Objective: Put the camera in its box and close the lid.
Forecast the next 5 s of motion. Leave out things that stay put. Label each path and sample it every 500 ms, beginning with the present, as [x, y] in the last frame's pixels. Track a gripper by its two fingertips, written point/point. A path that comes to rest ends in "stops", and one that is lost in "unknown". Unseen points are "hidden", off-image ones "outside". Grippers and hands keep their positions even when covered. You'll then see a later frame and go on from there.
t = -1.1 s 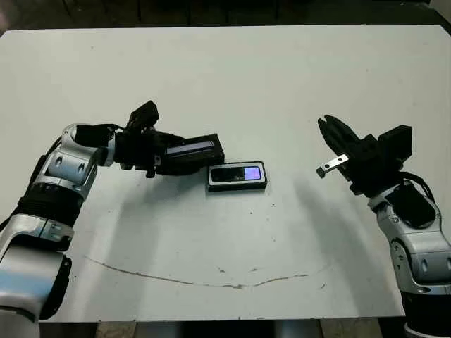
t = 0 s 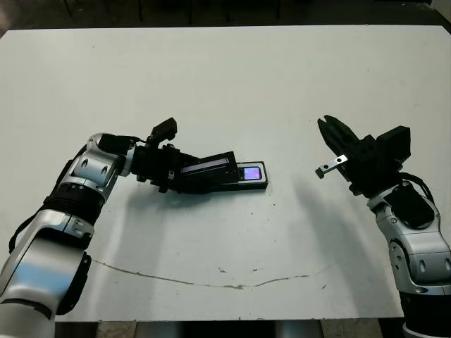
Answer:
black box lid with label: [208, 171] [214, 172] [237, 172] [243, 173] [246, 175] [243, 175] [241, 175] stops
left gripper: [206, 162]/[213, 191] [212, 163]/[219, 192] [236, 162]/[242, 192] [243, 163]/[246, 193] [247, 164]/[248, 194] [250, 164]/[247, 198] [226, 164]/[226, 205] [182, 167]/[189, 210] [139, 170]/[153, 215] [152, 164]/[165, 199] [201, 153]/[209, 169]

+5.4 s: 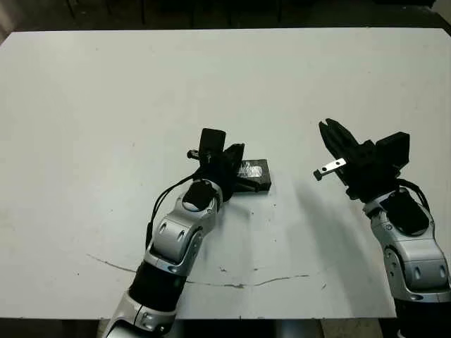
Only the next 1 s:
left gripper: [240, 144]/[245, 144] [242, 146]/[247, 147] [179, 120]/[184, 122]

